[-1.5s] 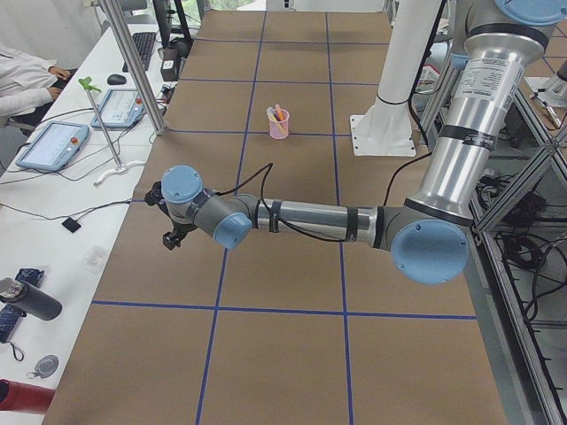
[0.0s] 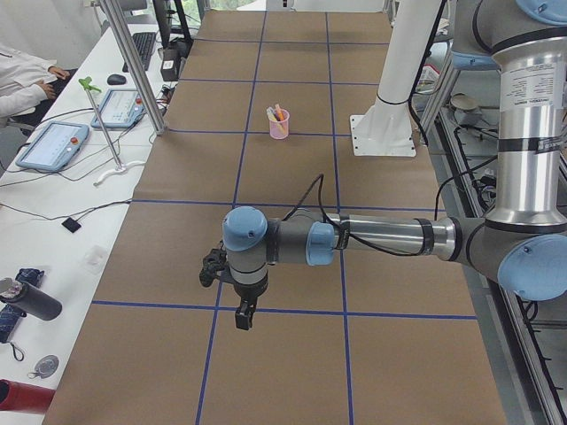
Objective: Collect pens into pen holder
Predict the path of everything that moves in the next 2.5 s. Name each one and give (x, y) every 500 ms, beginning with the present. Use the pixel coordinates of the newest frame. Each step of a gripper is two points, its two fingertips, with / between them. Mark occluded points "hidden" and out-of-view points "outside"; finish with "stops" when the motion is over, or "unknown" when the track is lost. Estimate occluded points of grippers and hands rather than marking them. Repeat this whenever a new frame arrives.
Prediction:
robot's left gripper: (247, 325)/(258, 294) (254, 319)/(264, 287) (258, 317)/(267, 285) stops

